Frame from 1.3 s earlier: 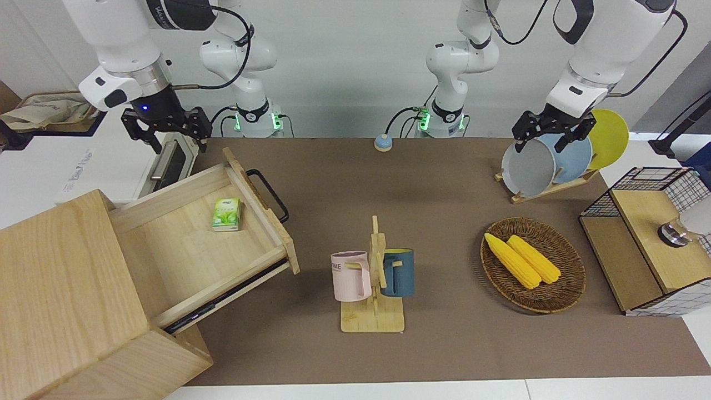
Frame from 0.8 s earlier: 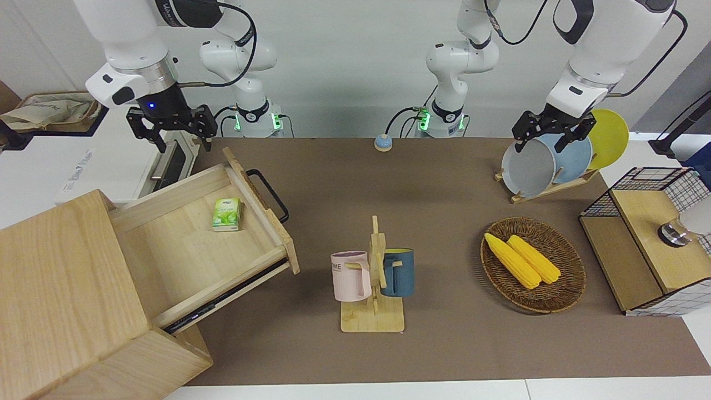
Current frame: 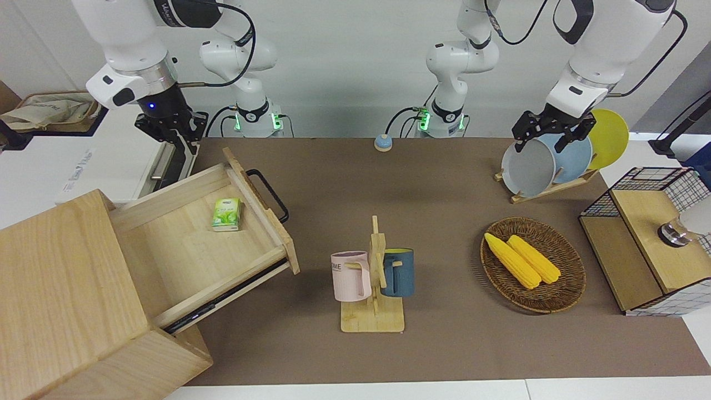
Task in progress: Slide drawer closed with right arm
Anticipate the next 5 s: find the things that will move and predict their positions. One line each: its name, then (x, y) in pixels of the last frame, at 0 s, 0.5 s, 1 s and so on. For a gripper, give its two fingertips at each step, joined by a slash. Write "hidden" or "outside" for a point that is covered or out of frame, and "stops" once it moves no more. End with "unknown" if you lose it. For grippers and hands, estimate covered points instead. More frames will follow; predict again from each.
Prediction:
wooden drawer with black handle: (200, 237) (200, 237) (200, 237) (200, 237) (200, 237) (200, 237) (200, 237) (200, 237) (197, 238) (187, 243) (169, 252)
small green box: (227, 214) (227, 214) (227, 214) (227, 214) (227, 214) (227, 214) (227, 214) (227, 214) (224, 216) (214, 220) (198, 228)
robot's right gripper: (182, 151)/(195, 151) (189, 150)/(190, 150) (205, 133)/(205, 133) (267, 122)/(268, 122) (315, 139)/(315, 139) (322, 174)/(323, 175) (314, 195)/(315, 195) (301, 206)/(301, 207) (291, 212)/(291, 212) (281, 215)/(281, 215) (265, 225)/(265, 225)

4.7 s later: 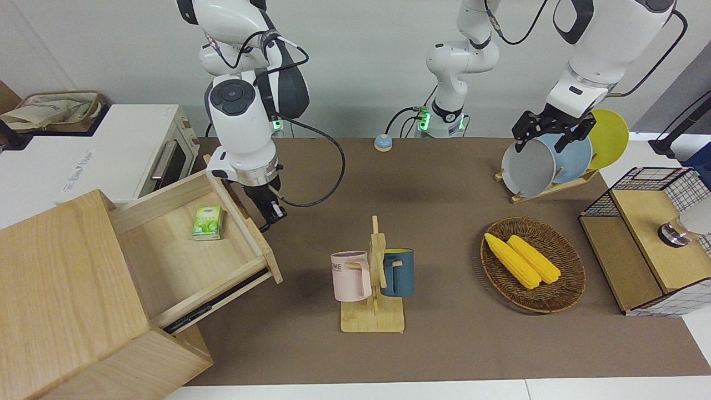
wooden drawer with black handle: (180, 247) (161, 256) (143, 265) (122, 276) (98, 287) (79, 297) (71, 301) stops
small green box: (208, 223) (190, 231) (173, 240) (152, 250) (140, 257) hidden hidden hidden hidden hidden hidden
robot's right gripper: (273, 220)/(273, 220) (258, 230)/(259, 230) (244, 238)/(244, 238) (221, 241)/(222, 241) (196, 243)/(197, 243) (171, 243)/(171, 243) (169, 242)/(169, 242) (174, 242)/(175, 242) (227, 230)/(228, 231) (236, 188)/(237, 188) (204, 161)/(205, 161)

